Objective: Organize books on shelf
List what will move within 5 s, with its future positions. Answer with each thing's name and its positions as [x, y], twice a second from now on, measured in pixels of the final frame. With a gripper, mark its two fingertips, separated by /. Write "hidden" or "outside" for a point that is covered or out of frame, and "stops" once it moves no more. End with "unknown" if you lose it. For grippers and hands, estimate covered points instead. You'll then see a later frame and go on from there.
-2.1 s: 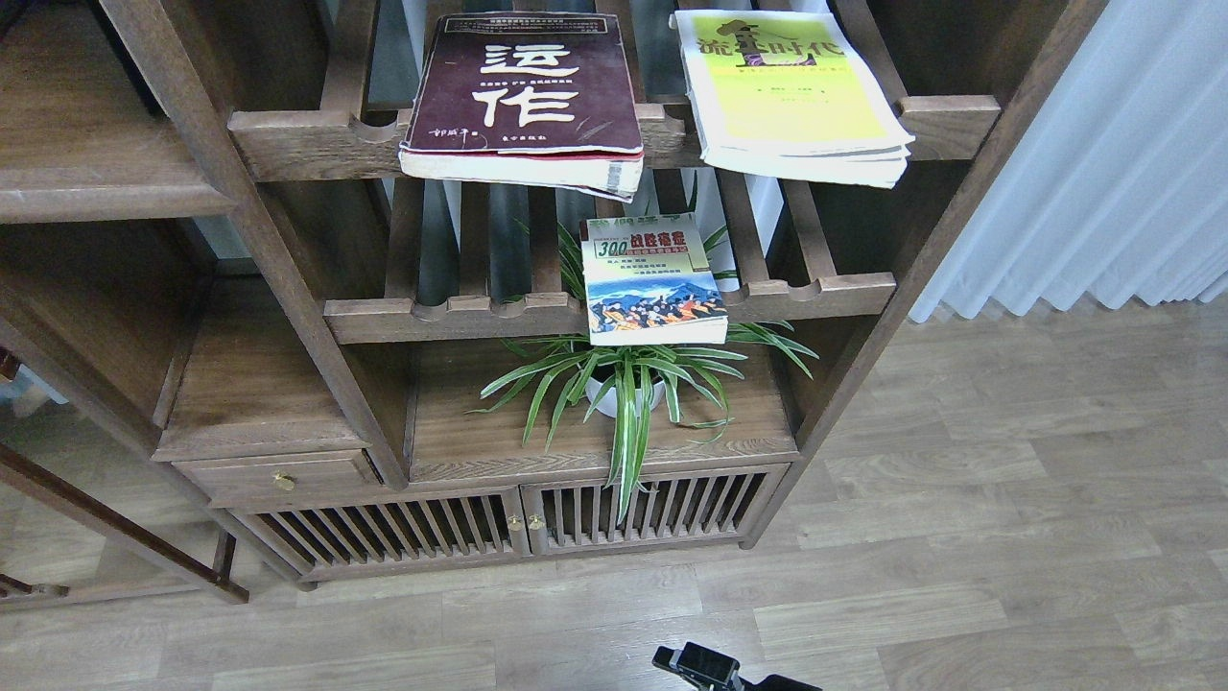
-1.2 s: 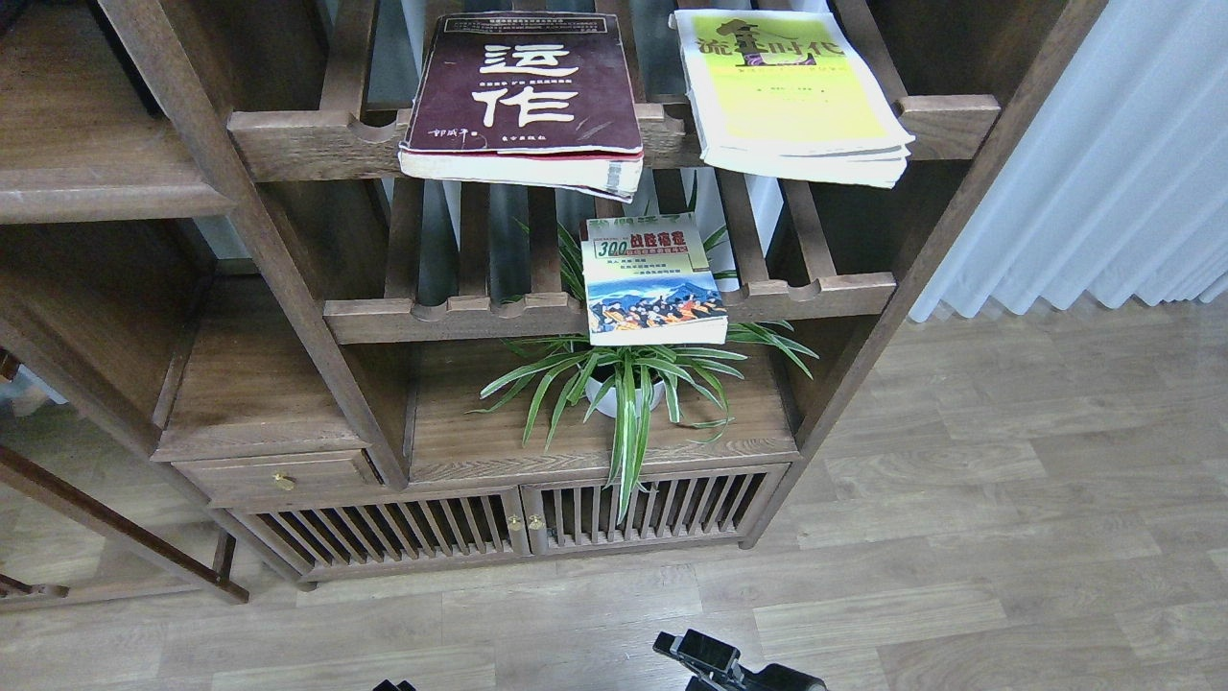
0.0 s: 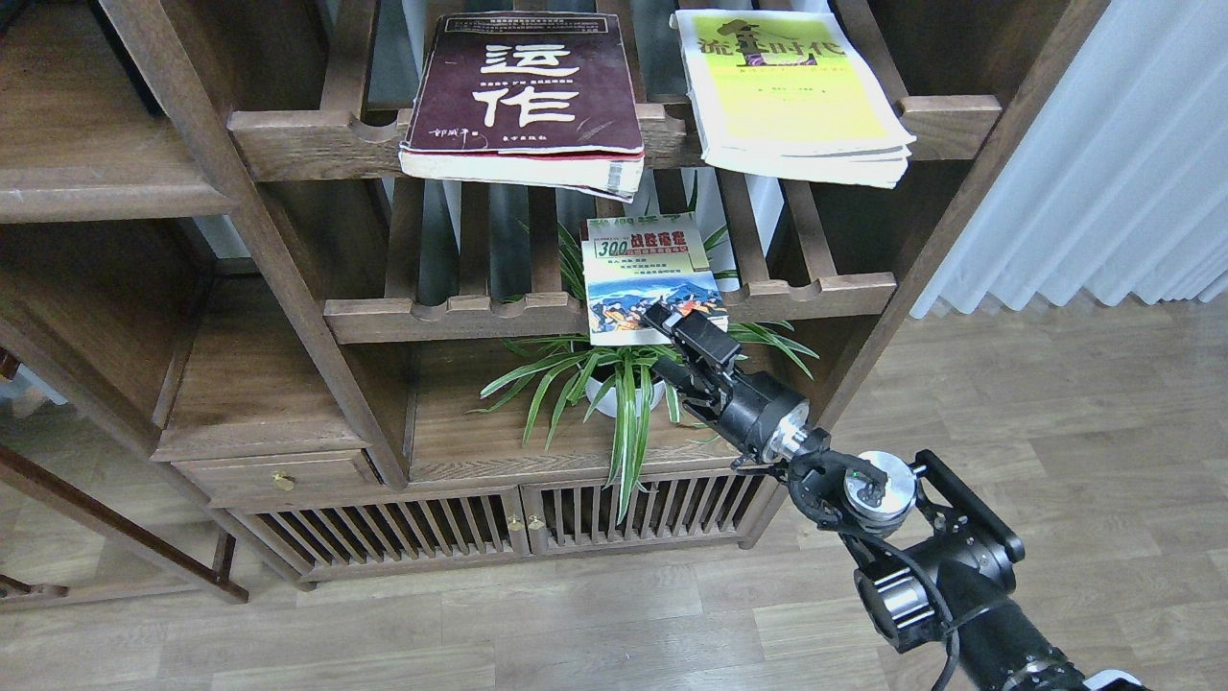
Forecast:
small book with mountain cover: [652, 280] [652, 280] [647, 276] [647, 276] [645, 267] [674, 289] [687, 393] [647, 445] [619, 449] [618, 452] [613, 457]
robot's left gripper: outside outside outside outside outside outside [368, 689]/outside [374, 538]/[433, 575] [506, 484]/[564, 527] [540, 471]/[600, 518] [551, 449]/[611, 496]
robot's right gripper: [684, 310]/[626, 360] [690, 288]/[633, 335] [688, 283]/[648, 315] [660, 294]/[641, 311] [647, 292]/[645, 294] [672, 314]/[670, 316] [702, 454]/[700, 456] [622, 478]/[620, 480] [637, 474]/[635, 476] [639, 482]/[637, 484] [620, 481]/[619, 483]

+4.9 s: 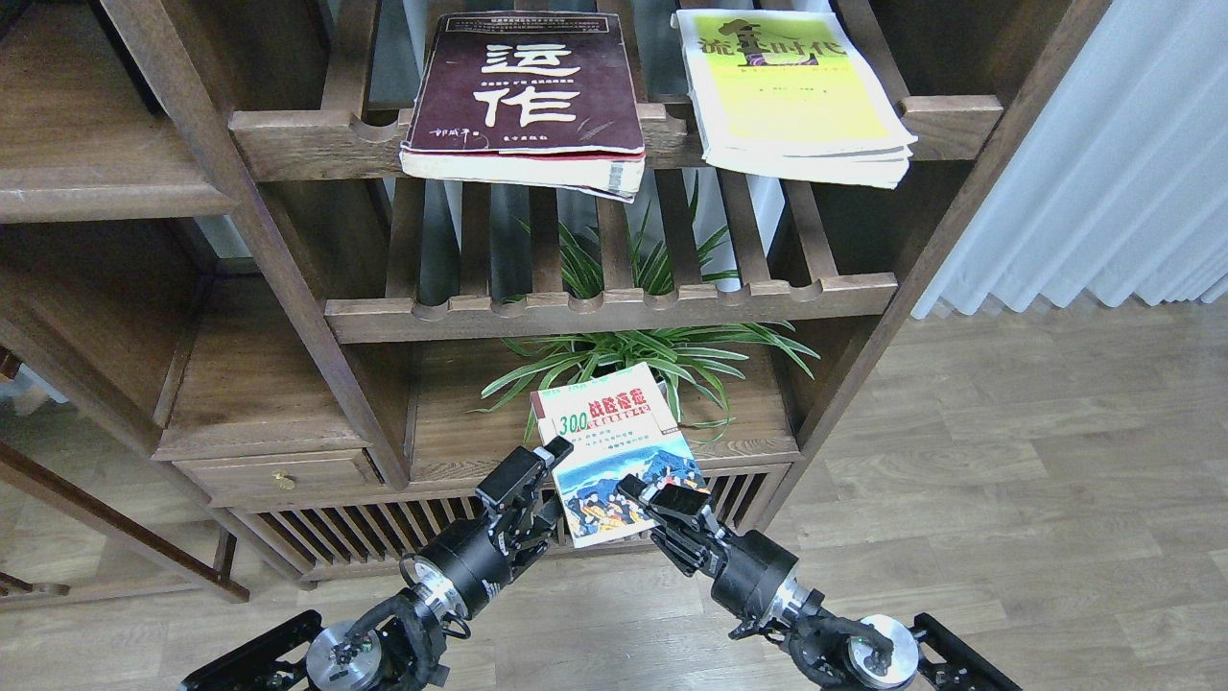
small book with mountain cover: [618, 455] [595, 465] [595, 465] [601, 453] [601, 467] [509, 499] [303, 496] [113, 414] [19, 271] hidden hidden
robot's left gripper: [555, 451]/[615, 498] [544, 440]/[604, 486] [571, 434]/[608, 463] [604, 454]/[604, 454] [597, 467]/[597, 467] [529, 499]/[529, 499] [292, 499]/[292, 499] [123, 433]/[123, 433] outside outside outside
robot's right gripper: [625, 481]/[623, 483] [603, 493]/[601, 495] [601, 495]/[600, 497] [602, 495]/[600, 497] [612, 501]/[566, 572] [619, 529]/[577, 601] [630, 519]/[589, 588] [629, 511]/[589, 580] stops

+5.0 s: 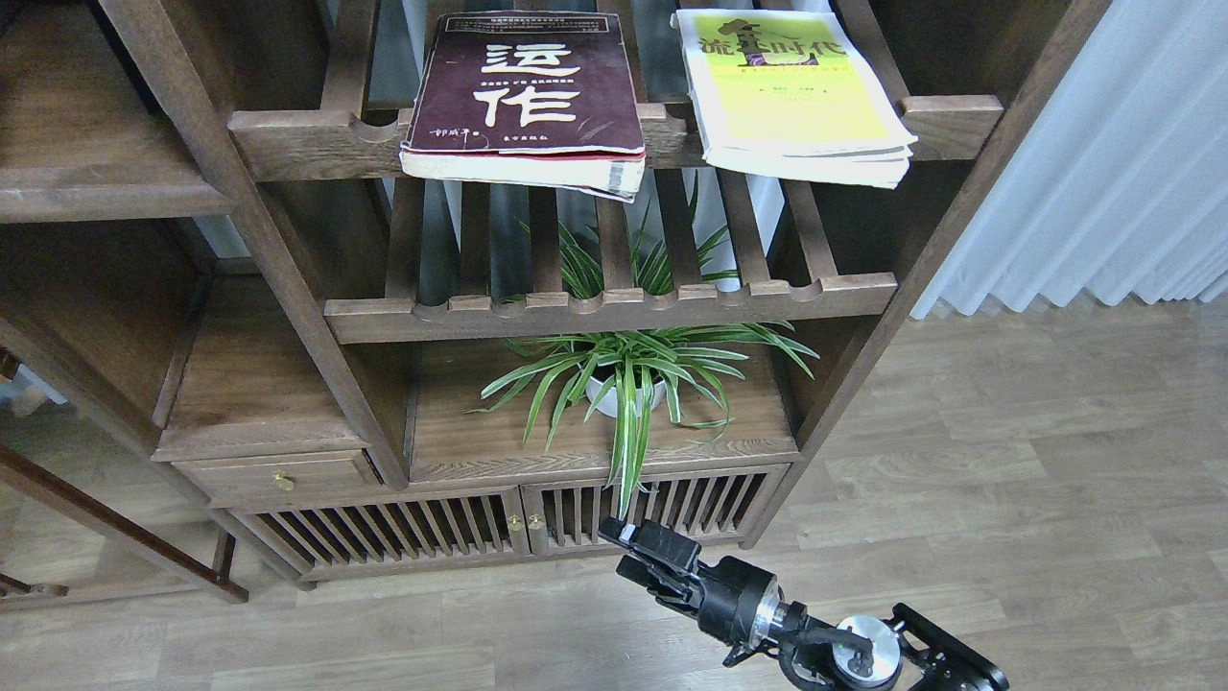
small book with mountain cover: hidden [2, 157] [8, 68] [12, 45] [18, 22] [57, 68] [56, 78] [54, 88] stops
robot's left gripper: outside outside outside outside outside outside outside outside outside [47, 299]/[50, 402] [288, 498]/[310, 579]
robot's right gripper: [632, 507]/[591, 576] [633, 509]/[593, 577] [635, 510]/[594, 578] [635, 511]/[594, 579] [635, 511]/[594, 579] [635, 511]/[595, 579] [636, 511]/[595, 578] [636, 511]/[595, 579] [636, 511]/[595, 578] [636, 506]/[595, 573] [646, 464]/[602, 528]

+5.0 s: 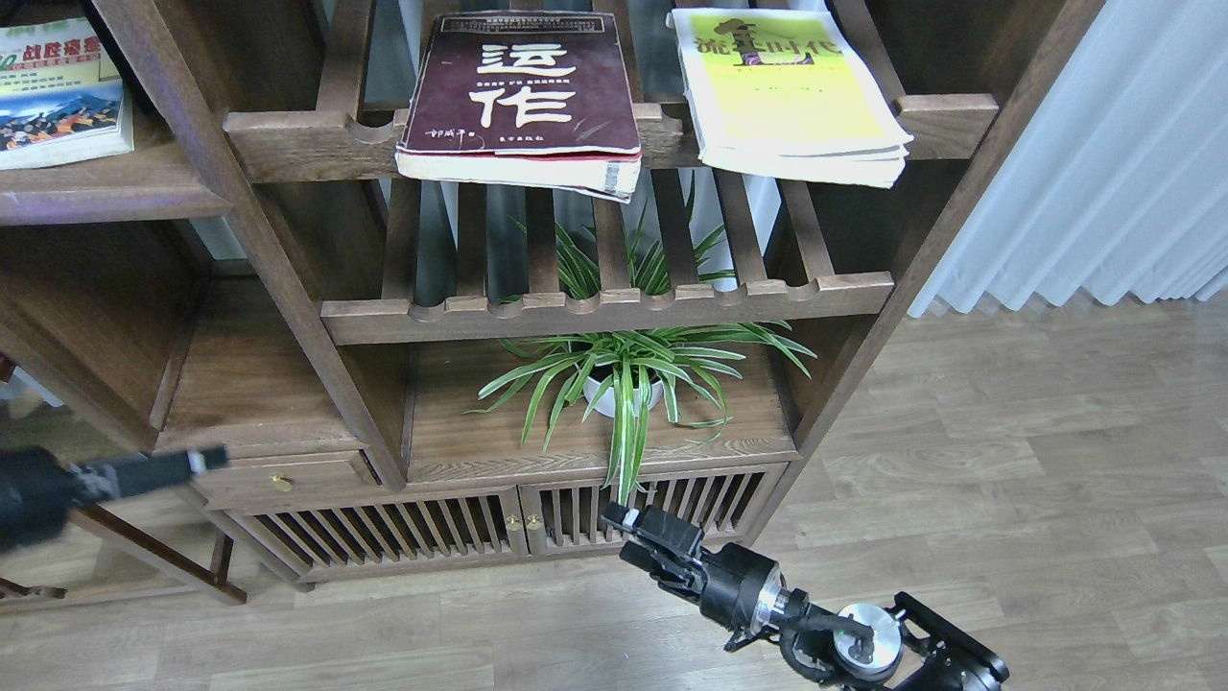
yellow-green book: [791, 94] [791, 94] [791, 94] [791, 93] [790, 87] [787, 94] [785, 92] [785, 88] [811, 79] [886, 108] [936, 205]
robot's left gripper: [289, 498]/[311, 579] [382, 585]/[414, 658] [371, 622]/outside [359, 637]/outside [359, 642]/outside [356, 642]/outside [344, 647]/outside [339, 651]/outside [334, 654]/outside [326, 665]/outside [351, 666]/outside
robot's right gripper: [646, 464]/[602, 528] [675, 348]/[620, 406] [762, 235]/[692, 283] [816, 195]/[739, 244] [851, 148]/[767, 200] [870, 117]/[782, 167] [850, 99]/[768, 142] [828, 89]/[797, 104] [840, 77]/[836, 80] [933, 112]/[928, 114] [956, 290]/[952, 292]

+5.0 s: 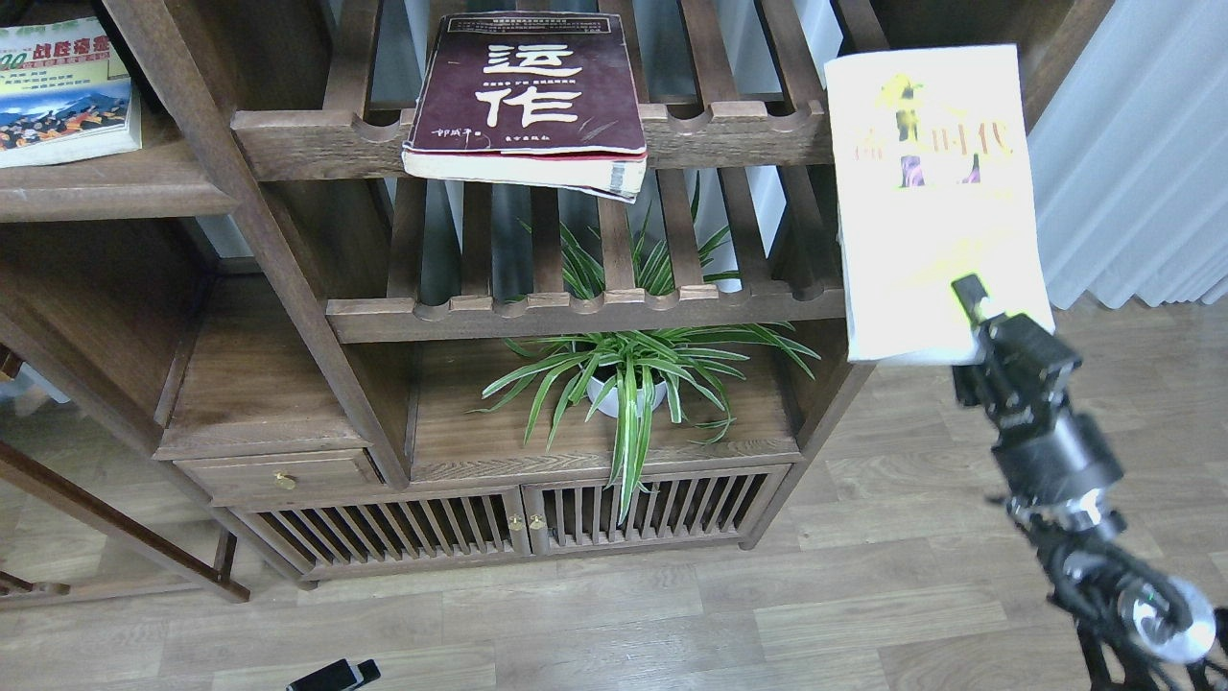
yellow-green book: [936, 205] [831, 371] [717, 406] [666, 426] [648, 433] [645, 432] [639, 425] [635, 412] [548, 446] [285, 470] [108, 435]
robot's left gripper: [352, 666]/outside [436, 581]/[481, 645] [488, 489]/[547, 549] [542, 453]/[604, 515] [598, 410]/[660, 466] [595, 392]/[651, 442] [621, 390]/[629, 397] [625, 384]/[625, 384] [561, 428]/[561, 429] [317, 458]/[317, 459] [87, 389]/[88, 389]
robot's right gripper: [956, 291]/[952, 293] [856, 391]/[853, 392] [744, 410]/[741, 412] [697, 431]/[694, 432] [672, 438]/[670, 440] [672, 437]/[670, 439] [671, 440]/[669, 442] [686, 435]/[635, 480] [687, 471]/[631, 532] [679, 476]/[629, 537] [676, 467]/[628, 526]

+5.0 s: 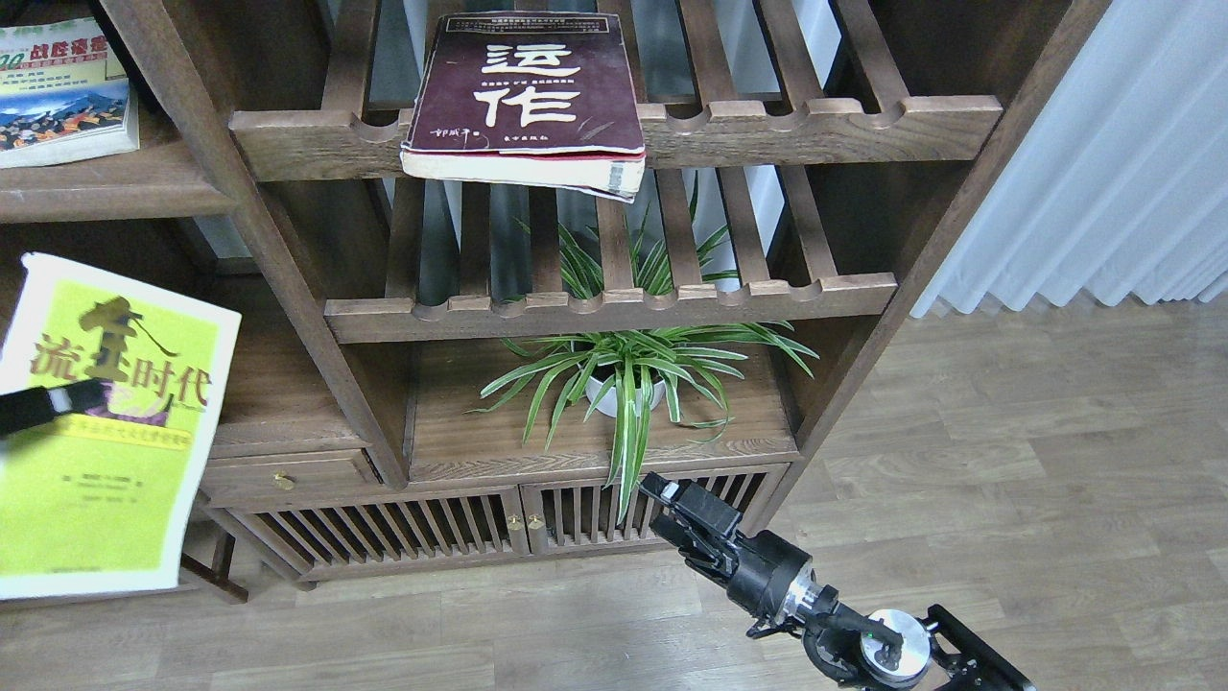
yellow-green book: [100, 430] [8, 215] hidden hidden hidden [13, 14] [20, 21] [22, 54] [31, 73] stops
robot's left gripper: [74, 380]/[74, 381] outside outside outside outside outside outside outside outside outside outside
robot's right gripper: [677, 467]/[628, 526] [682, 464]/[634, 522] [686, 469]/[638, 526] [688, 472]/[639, 529] [689, 474]/[640, 531] [695, 481]/[646, 536] stops

